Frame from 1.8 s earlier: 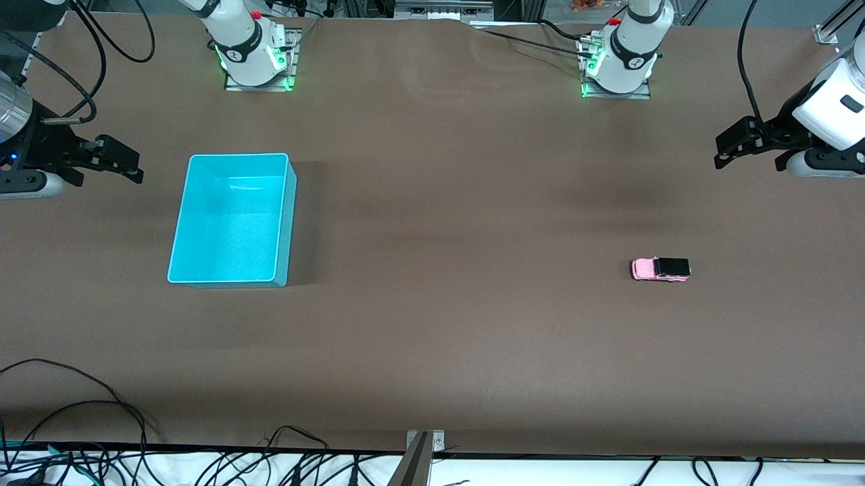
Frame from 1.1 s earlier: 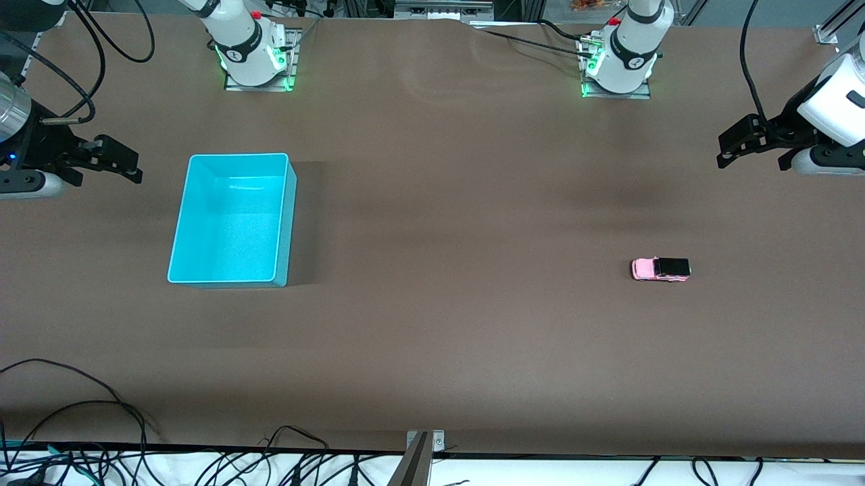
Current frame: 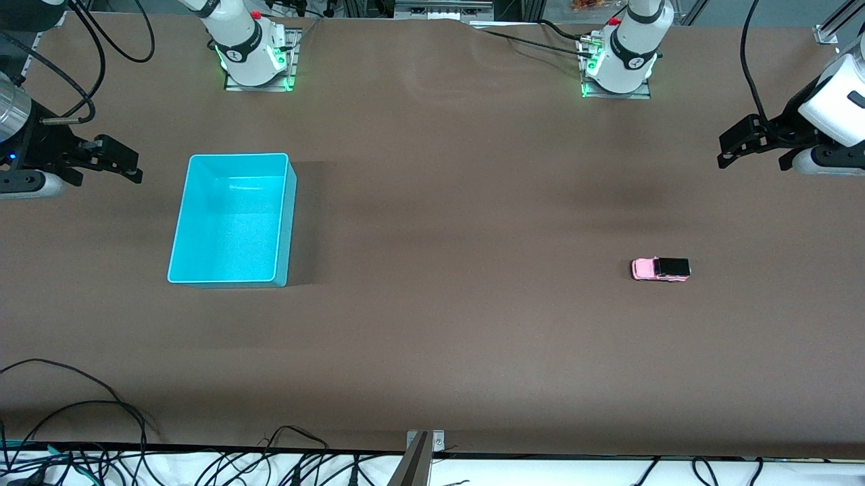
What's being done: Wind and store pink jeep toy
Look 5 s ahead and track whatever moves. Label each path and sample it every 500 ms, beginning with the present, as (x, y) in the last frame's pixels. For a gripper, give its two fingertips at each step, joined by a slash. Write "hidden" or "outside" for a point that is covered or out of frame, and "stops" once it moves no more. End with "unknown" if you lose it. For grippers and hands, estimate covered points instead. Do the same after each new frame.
robot's left gripper: (722, 162)/(778, 164) (722, 162)/(779, 164) (723, 162)/(779, 164) (722, 163)/(779, 165) (725, 181)/(778, 183) (722, 205)/(766, 228) (707, 243)/(730, 280) (677, 248)/(686, 285) (677, 252)/(680, 288) (668, 252)/(670, 286) (665, 259)/(666, 278)

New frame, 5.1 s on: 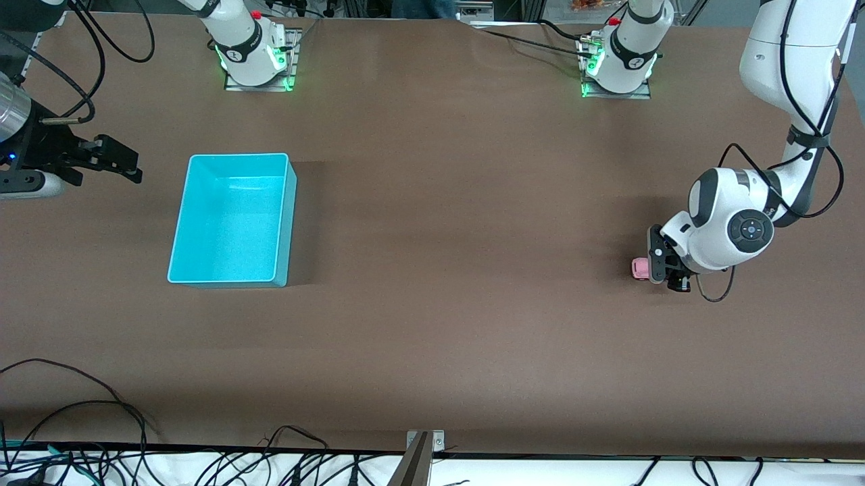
pink toy jeep: (661, 269) (673, 270) (710, 270) (744, 269) (767, 268) (770, 266) (748, 264) (689, 260) (590, 253) (464, 243) (348, 233)
robot's left gripper: (665, 259)/(666, 278) (677, 259)/(679, 278) (720, 260)/(722, 279) (752, 261)/(754, 279) (776, 256)/(779, 275) (781, 256)/(784, 275) (801, 252)/(809, 288) (826, 244)/(846, 282) (807, 248)/(835, 286) (774, 240)/(810, 276) (712, 223)/(757, 251)

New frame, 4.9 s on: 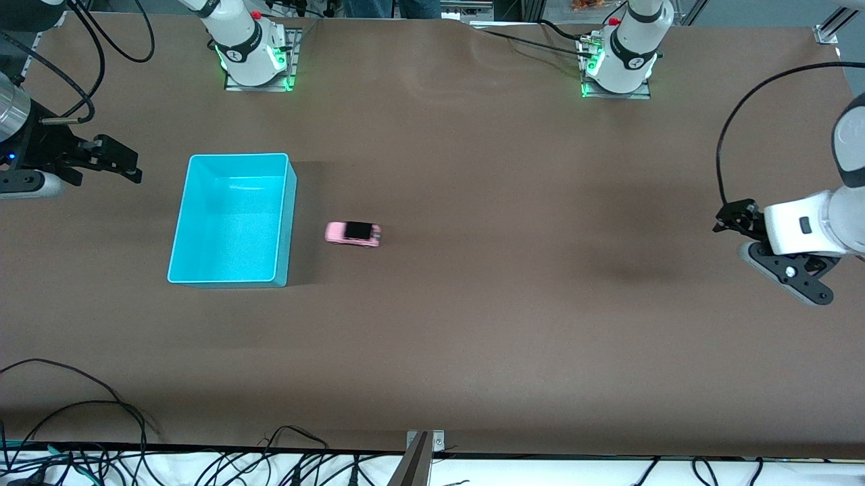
pink toy jeep: (353, 234) (331, 231) (318, 229) (318, 229) (318, 229) (318, 229) (318, 229) (318, 229) (315, 229) (275, 221) (208, 203)
robot's left gripper: (714, 224)/(758, 253) (713, 218)/(761, 244) (712, 221)/(766, 242) (701, 168)/(752, 181) (697, 169)/(748, 180) (696, 171)/(747, 182) (711, 172)/(764, 182) (719, 168)/(774, 178) stops
robot's right gripper: (82, 180)/(136, 178) (82, 180)/(137, 178) (94, 179)/(148, 176) (171, 191)/(222, 176) (229, 237)/(254, 198) (274, 243)/(286, 206) (304, 240)/(314, 207) (315, 244)/(324, 214) (319, 245)/(322, 227) (279, 234)/(284, 212) (192, 214)/(194, 190)

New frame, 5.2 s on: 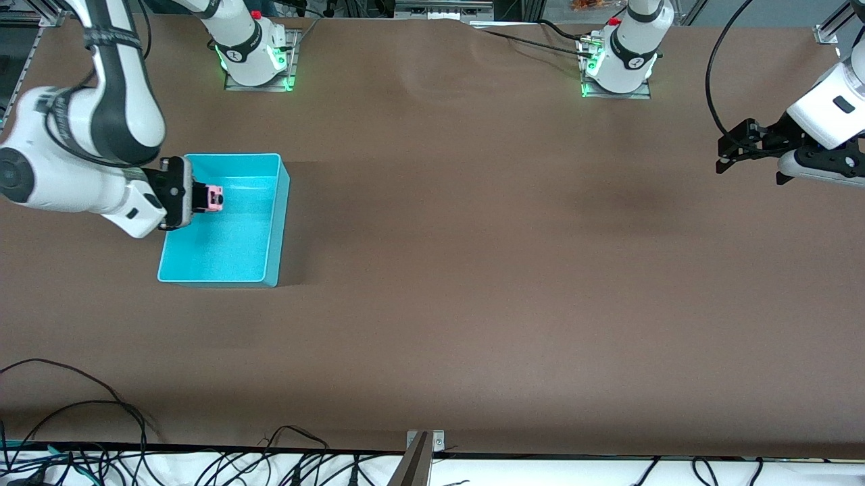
pink toy jeep: (196, 197) (222, 192) (234, 192) stops
robot's right gripper: (200, 209)/(200, 187) (225, 203)/(226, 183) (237, 202)/(238, 182) (225, 225)/(230, 190) (165, 237)/(188, 199) (84, 202)/(132, 182) (42, 184)/(101, 184) (40, 170)/(100, 172) (40, 168)/(98, 169) (38, 147)/(93, 148) (41, 144)/(96, 145)

